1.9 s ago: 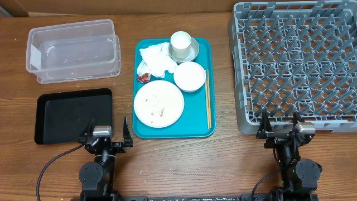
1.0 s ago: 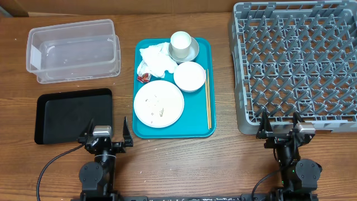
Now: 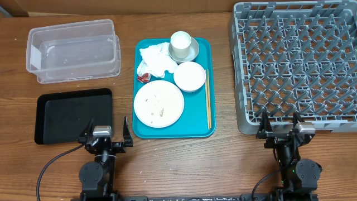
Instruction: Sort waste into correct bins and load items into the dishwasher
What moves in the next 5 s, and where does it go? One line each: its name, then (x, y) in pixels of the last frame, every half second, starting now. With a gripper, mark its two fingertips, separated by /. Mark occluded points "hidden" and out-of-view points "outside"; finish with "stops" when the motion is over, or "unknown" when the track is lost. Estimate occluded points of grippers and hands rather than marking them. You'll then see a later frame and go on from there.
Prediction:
robot's left gripper: (94, 119)/(124, 118) (94, 118)/(124, 118) (126, 114)/(145, 125) (111, 108)/(133, 118) (105, 82)/(134, 75) (130, 72)/(159, 70) (138, 52)/(164, 50) (138, 63)/(155, 56) (139, 65)/(155, 58) (142, 62)/(154, 56) (145, 59)/(152, 55)

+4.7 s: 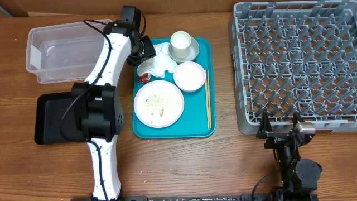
crumpled white napkin: (158, 59) (159, 58) (160, 58) (139, 53) (103, 45) (72, 41) (66, 54) (81, 54) stops
robot's left gripper: (143, 60)/(153, 55) (146, 58)/(150, 56) (154, 55)/(154, 55) (145, 40)/(145, 40) (111, 24)/(111, 24) (48, 23)/(48, 23) (55, 32)/(58, 29) (82, 32)/(96, 21) (141, 43)/(165, 42) (141, 61)/(158, 63) (146, 63)/(159, 65)

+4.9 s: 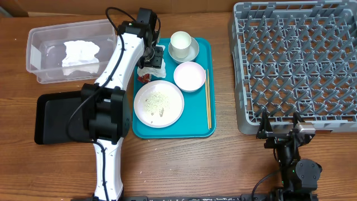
crumpled white napkin: (152, 62) (152, 62) (152, 62) (151, 64) (147, 59) (142, 43) (117, 43) (79, 52) (80, 57) stops
robot's left gripper: (146, 64)/(159, 65) (147, 66)/(157, 67) (147, 66)/(154, 67) (150, 71)/(151, 71) (149, 64)/(149, 64) (147, 51)/(147, 51) (107, 32)/(107, 32) (68, 39)/(79, 30) (91, 35)/(110, 25) (140, 44)/(159, 44) (142, 62)/(157, 62)

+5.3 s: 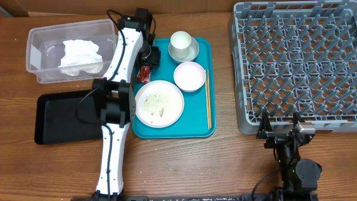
red wrapper: (146, 67) (139, 61) (101, 45) (86, 44) (92, 50) stops
robot's left gripper: (142, 67)/(157, 67) (148, 66)/(148, 66) (90, 21)/(90, 21) (66, 42)/(73, 27) (63, 52)/(75, 26) (85, 47)/(112, 28) (105, 81)/(137, 71) (148, 104)/(179, 104) (163, 103)/(184, 107) (172, 111)/(183, 115) (175, 113)/(182, 116)

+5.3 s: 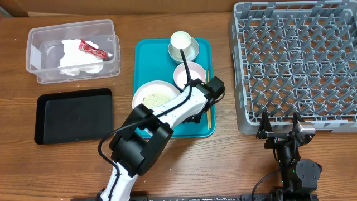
large white plate: (157, 104) (149, 102) (134, 95) (106, 95) (92, 98) (93, 101) (94, 101) (89, 101) (87, 103) (82, 102) (70, 101)
rice and food scraps: (155, 104) (147, 102) (132, 95) (104, 95) (92, 100) (92, 106) (91, 113) (88, 117) (86, 119) stops
robot's left gripper: (178, 115)/(178, 115) (178, 111)/(178, 111) (165, 104)/(166, 104) (133, 91)/(133, 91) (117, 85)/(117, 85) (110, 81)/(110, 81) (106, 79)/(107, 79) (95, 76)/(95, 76) (84, 80)/(84, 80) (72, 81)/(72, 81) (59, 84)/(59, 84)

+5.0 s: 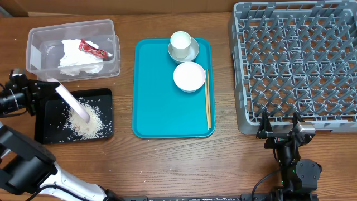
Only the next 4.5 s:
large white plate: (70, 101) (107, 100) (141, 102) (157, 110) (153, 110) (156, 110) (158, 111) stops
robot's left gripper: (59, 84)/(59, 84) (73, 85)/(73, 85) (149, 88)/(149, 88) (181, 106)/(182, 106) (176, 110)/(178, 110) (179, 93)/(180, 93) (74, 76)/(100, 56) (35, 92)/(56, 64) stops
robot's right gripper: (264, 115)/(294, 113) (264, 115)/(294, 113) (264, 115)/(294, 113) (264, 115)/(294, 113) (264, 115)/(294, 113) (264, 115)/(294, 113) (261, 115)/(292, 107) (275, 138)/(309, 116) (232, 83)/(252, 71) (179, 108)/(200, 98)

